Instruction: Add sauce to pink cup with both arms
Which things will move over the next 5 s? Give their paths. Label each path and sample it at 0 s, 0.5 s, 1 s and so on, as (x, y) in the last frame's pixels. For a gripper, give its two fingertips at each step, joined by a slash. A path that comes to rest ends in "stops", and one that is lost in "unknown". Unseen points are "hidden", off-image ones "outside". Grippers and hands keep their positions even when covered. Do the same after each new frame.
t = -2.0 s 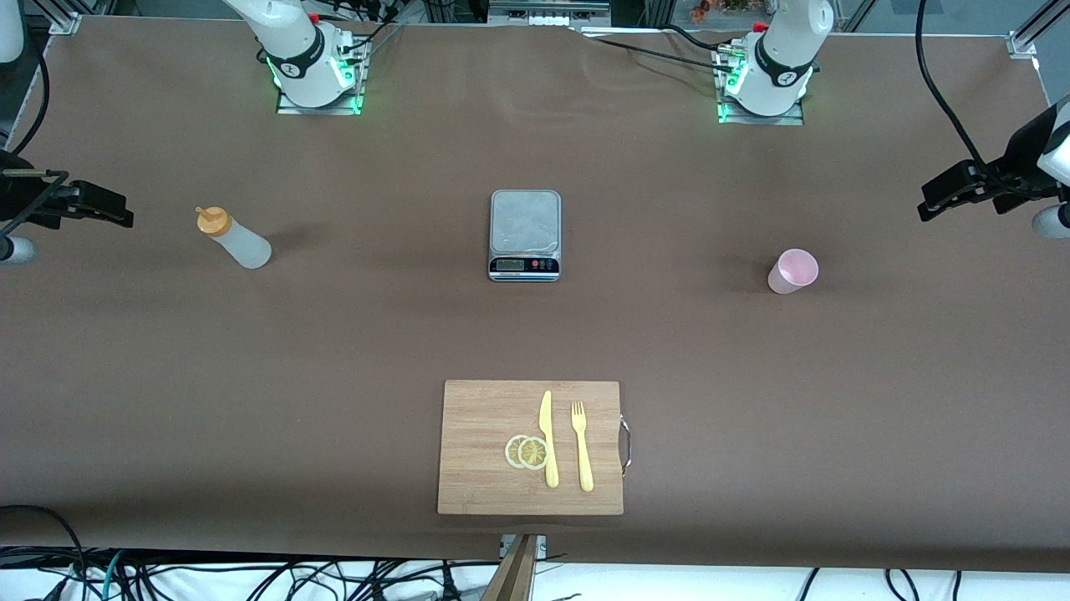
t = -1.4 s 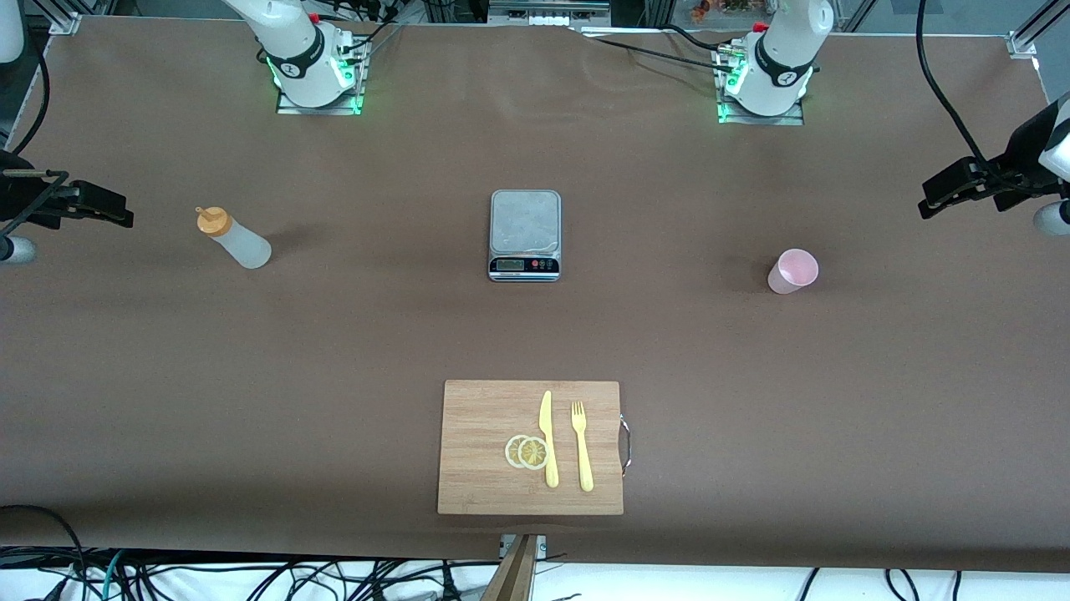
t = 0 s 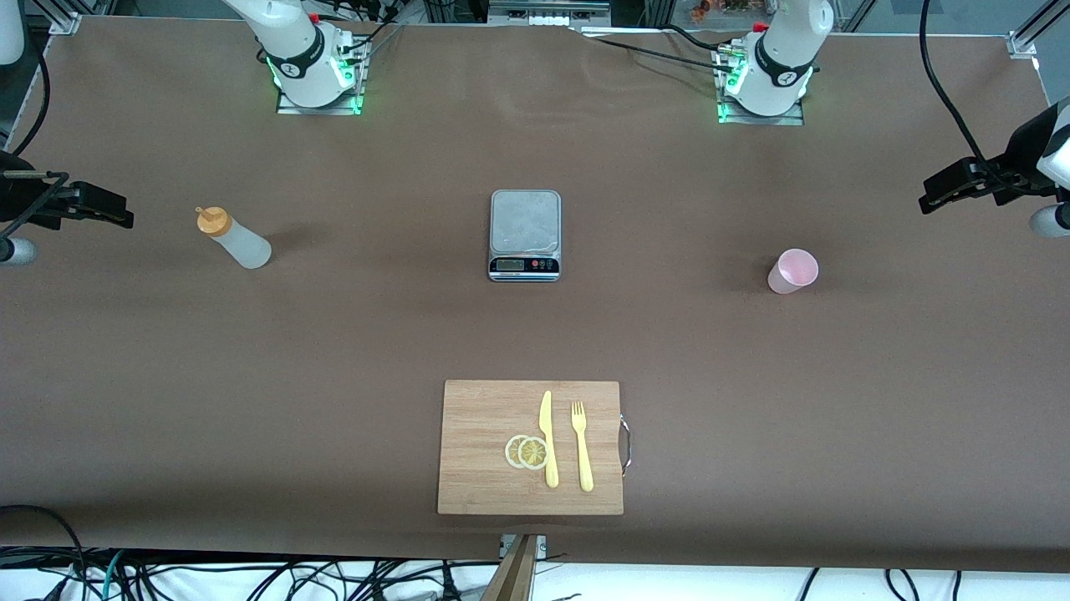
robot's left gripper: (924, 207)/(993, 198) (927, 207)/(994, 198) (922, 208)/(988, 199) (895, 228)/(957, 222) (838, 250)/(890, 249) (814, 254)/(861, 254) (801, 260)/(845, 262) (796, 261)/(839, 264) (801, 263)/(831, 265) (814, 266)/(816, 267) (808, 261)/(810, 262)

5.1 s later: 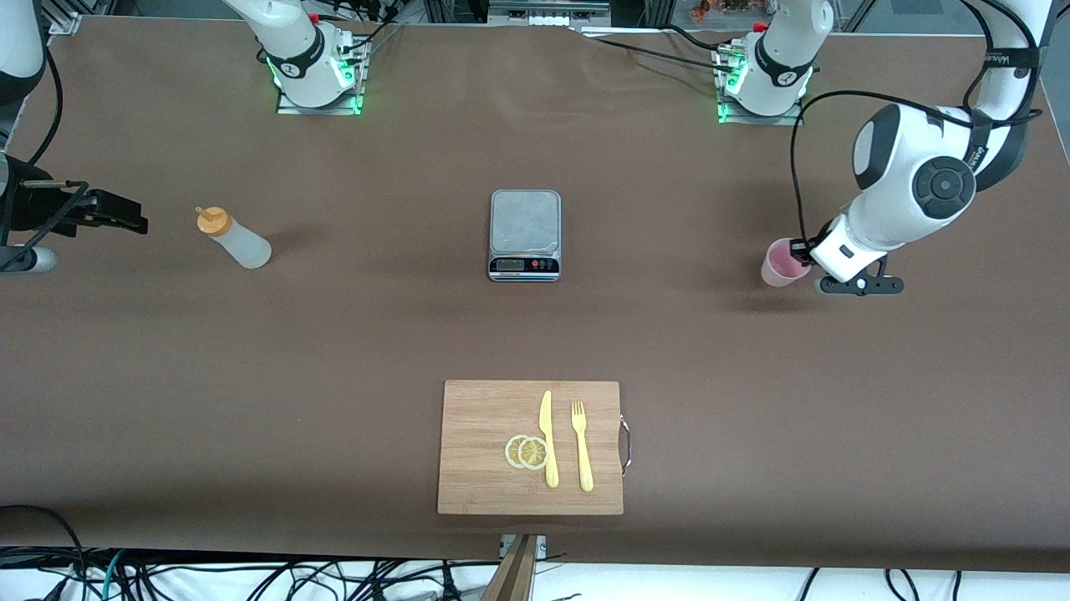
pink cup: (784, 262) (671, 241) (578, 219) (530, 218) (524, 218) (528, 213) (537, 209) stops
robot's left gripper: (804, 261)/(806, 261) (693, 237)/(694, 236) (581, 211)/(583, 210) (545, 210)/(547, 210) (538, 211)/(540, 211) (534, 219)/(550, 214) (528, 231)/(571, 216) (550, 241)/(595, 223) (675, 296)/(726, 281) (856, 339)/(907, 326) (961, 330)/(1016, 315)
robot's right gripper: (76, 230)/(142, 228) (77, 237)/(142, 228) (67, 252)/(127, 229) (75, 269)/(119, 230) (95, 275)/(120, 230) (131, 268)/(141, 221) (154, 257)/(155, 210) (174, 250)/(171, 203) (200, 240)/(196, 195) (217, 249)/(215, 206) (236, 257)/(234, 215)

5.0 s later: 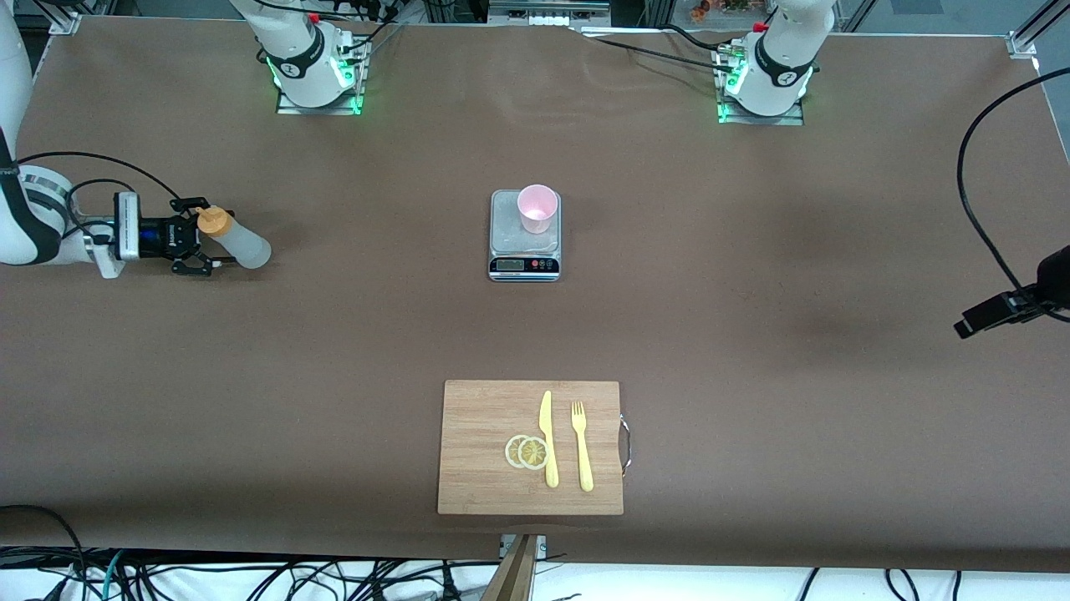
sauce bottle with orange cap: (236, 239) (236, 239) (240, 243) (251, 254) (262, 264) (295, 268) (336, 268) (384, 257) (424, 240) (439, 223) (448, 213)
robot's left gripper: (959, 332)/(1014, 317) (951, 249)/(1019, 233) (937, 220)/(1005, 207) (921, 222)/(986, 213) (916, 227)/(980, 219) (909, 223)/(975, 215) stops
robot's right gripper: (235, 257)/(233, 215) (246, 258)/(243, 217) (261, 252)/(258, 224) (269, 256)/(267, 240) (289, 268)/(286, 256) (316, 276)/(313, 263) (354, 274)/(352, 261) (399, 264)/(398, 251) (430, 244)/(429, 231) (442, 233)/(442, 220) (456, 224)/(457, 211)

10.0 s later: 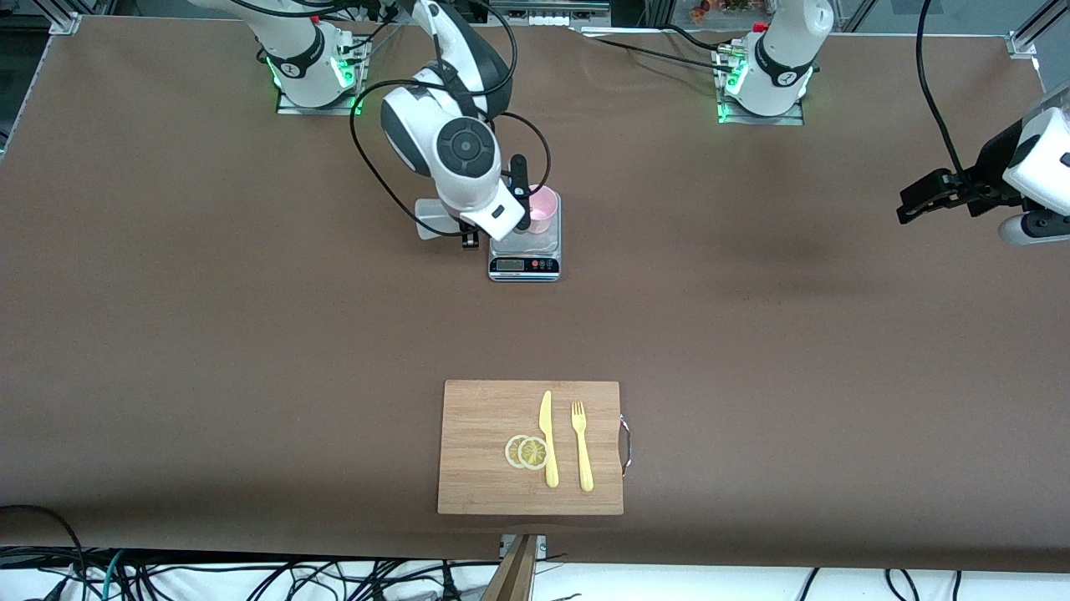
sauce bottle with orange cap: (463, 217) (439, 241) (395, 254) (352, 267) (320, 274) (313, 271) stops
robot's right gripper: (469, 230)/(468, 217) (449, 249)/(447, 236) (407, 273)/(404, 260) (366, 281)/(362, 269) (347, 277)/(343, 266) (342, 269)/(337, 258) (334, 264)/(330, 253) (333, 262)/(330, 252) (332, 272)/(321, 244) (317, 282)/(306, 244) (269, 298)/(263, 259)

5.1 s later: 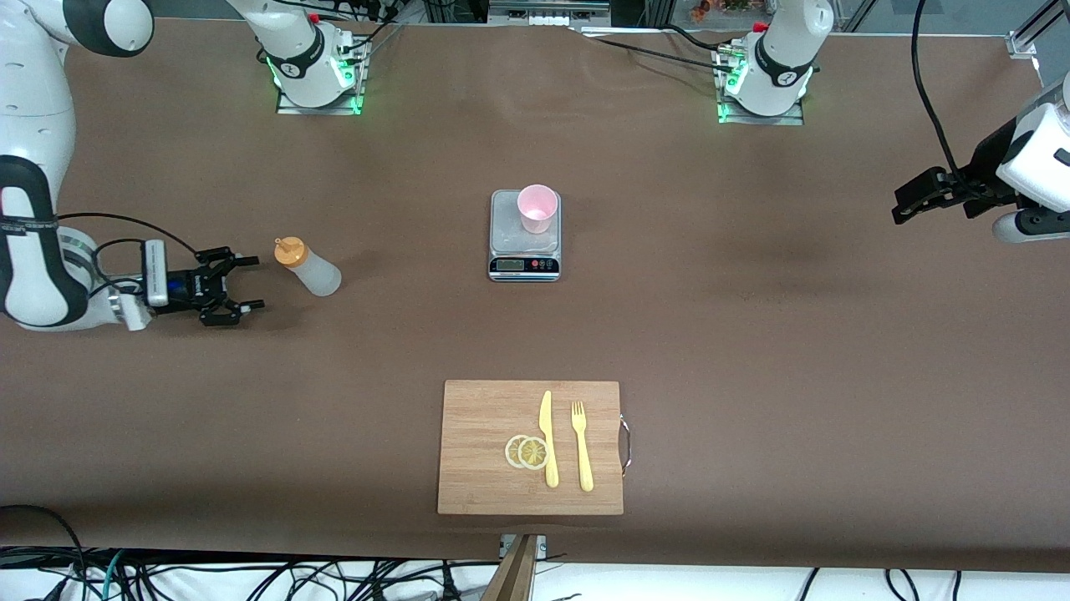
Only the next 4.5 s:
robot's right gripper: (265, 301)/(259, 261) (223, 332)/(221, 285) (208, 345)/(207, 291) (237, 349)/(249, 293) (278, 332)/(309, 286) (323, 314)/(370, 287) (299, 323)/(351, 303) (256, 338)/(312, 321) (132, 317)/(199, 308) (94, 260)/(165, 252)

